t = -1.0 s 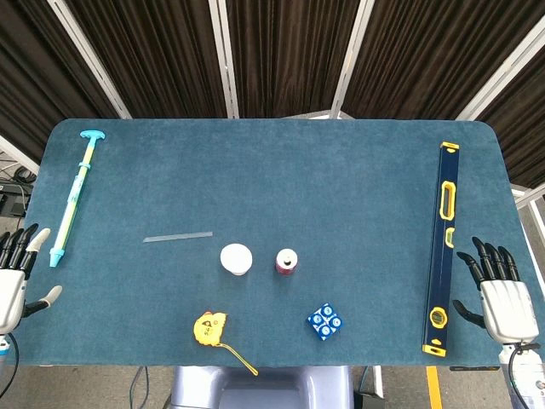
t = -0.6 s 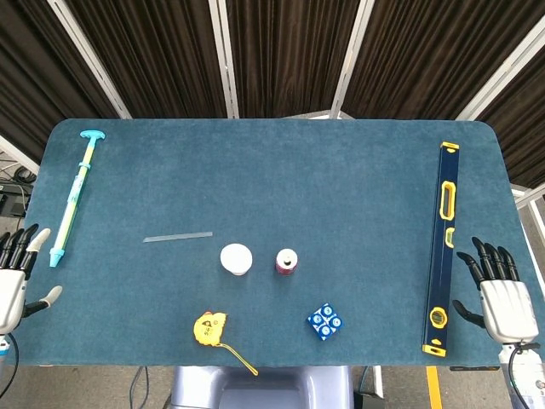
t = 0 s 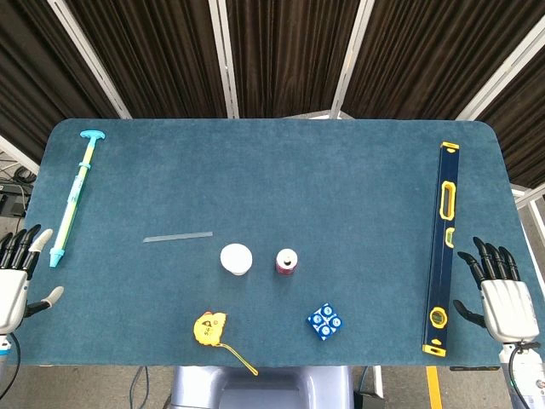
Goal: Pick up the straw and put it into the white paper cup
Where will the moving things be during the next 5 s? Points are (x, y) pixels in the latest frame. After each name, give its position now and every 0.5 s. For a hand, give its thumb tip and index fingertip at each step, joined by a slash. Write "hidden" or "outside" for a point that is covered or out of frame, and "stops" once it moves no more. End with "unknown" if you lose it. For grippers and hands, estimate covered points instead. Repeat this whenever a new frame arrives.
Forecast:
translucent plastic straw: (178, 237) (178, 237) (178, 237) (178, 237) (178, 237) (178, 237) (178, 237) (178, 237) (177, 240) (177, 240) (203, 230)
left robot hand: (62, 288)/(50, 230) (75, 277)/(68, 222) (110, 247)/(111, 222) (145, 240)/(147, 224) (159, 240)/(161, 229) (168, 241)/(170, 231) (174, 242)/(175, 232) (174, 241)/(175, 233) (172, 243)/(174, 236) (171, 242)/(173, 237) (201, 233)/(202, 227)

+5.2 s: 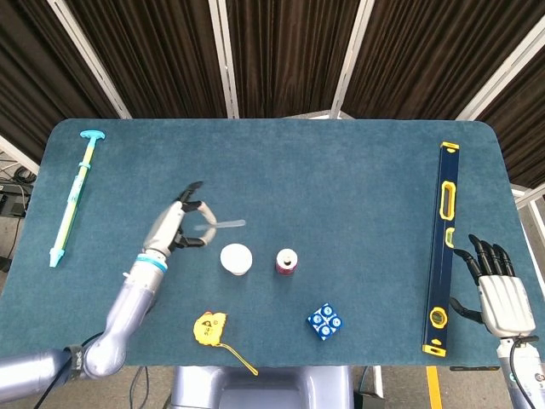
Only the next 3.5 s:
translucent plastic straw: (213, 226) (245, 251) (239, 248) (244, 245) (238, 242) stops
left robot hand: (213, 230)/(214, 222) (242, 256)/(244, 249) (236, 252)/(238, 245) (239, 254)/(244, 245) (233, 251)/(239, 232) (196, 256)/(204, 228) (131, 273)/(137, 229) (98, 292)/(100, 232)

